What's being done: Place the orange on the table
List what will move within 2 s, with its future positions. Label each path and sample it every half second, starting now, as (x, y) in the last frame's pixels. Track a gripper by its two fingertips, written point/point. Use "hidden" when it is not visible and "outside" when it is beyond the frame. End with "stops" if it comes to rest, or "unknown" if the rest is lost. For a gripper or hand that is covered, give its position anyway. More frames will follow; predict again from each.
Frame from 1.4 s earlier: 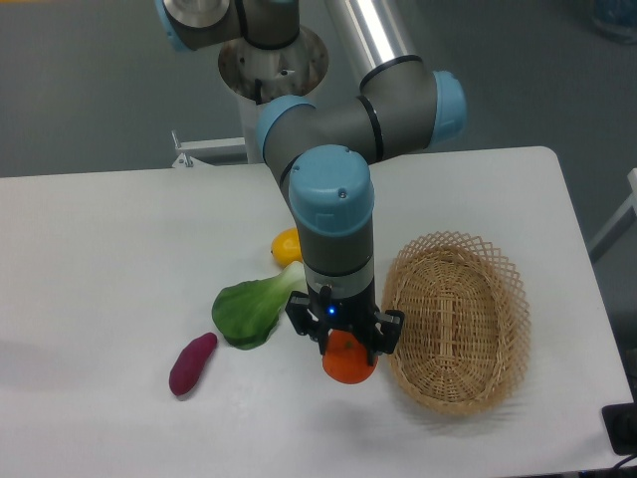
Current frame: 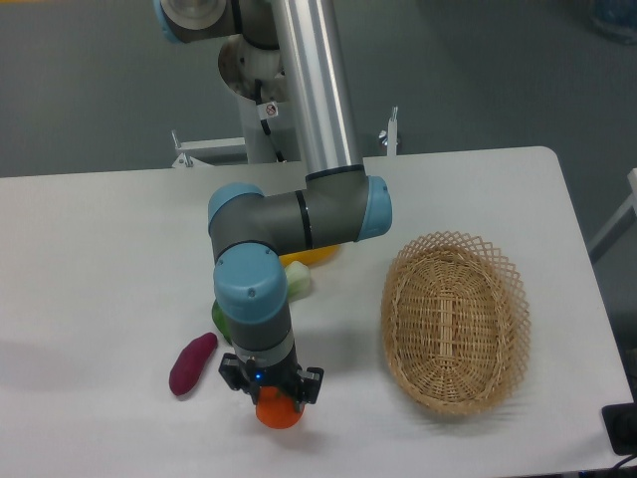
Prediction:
black robot gripper: (256, 399)/(300, 407) (251, 397)/(296, 405) (281, 378)/(334, 389) (312, 358)/(373, 373) (342, 339)/(411, 356)

